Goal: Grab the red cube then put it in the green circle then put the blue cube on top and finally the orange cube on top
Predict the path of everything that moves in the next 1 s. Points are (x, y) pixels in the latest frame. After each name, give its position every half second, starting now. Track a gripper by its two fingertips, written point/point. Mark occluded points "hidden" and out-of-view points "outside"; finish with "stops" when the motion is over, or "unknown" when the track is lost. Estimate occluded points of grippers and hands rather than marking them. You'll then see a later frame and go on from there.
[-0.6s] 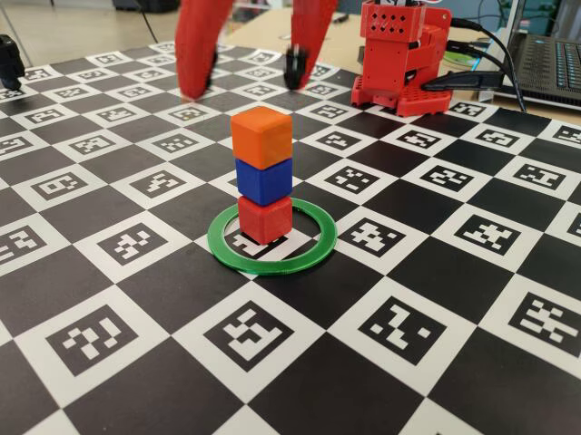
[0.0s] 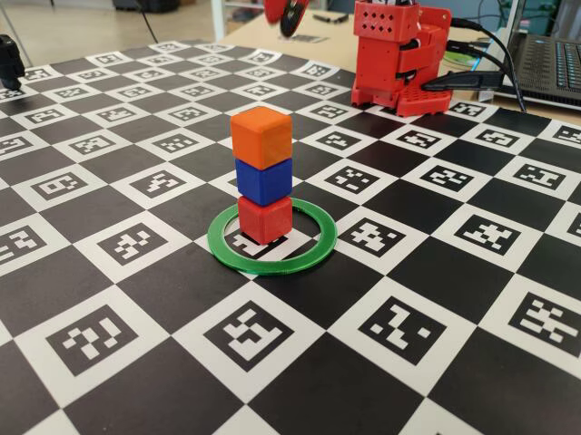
red robot gripper: (271, 24)/(287, 36) (278, 87)/(284, 90) (316, 130)/(322, 130)

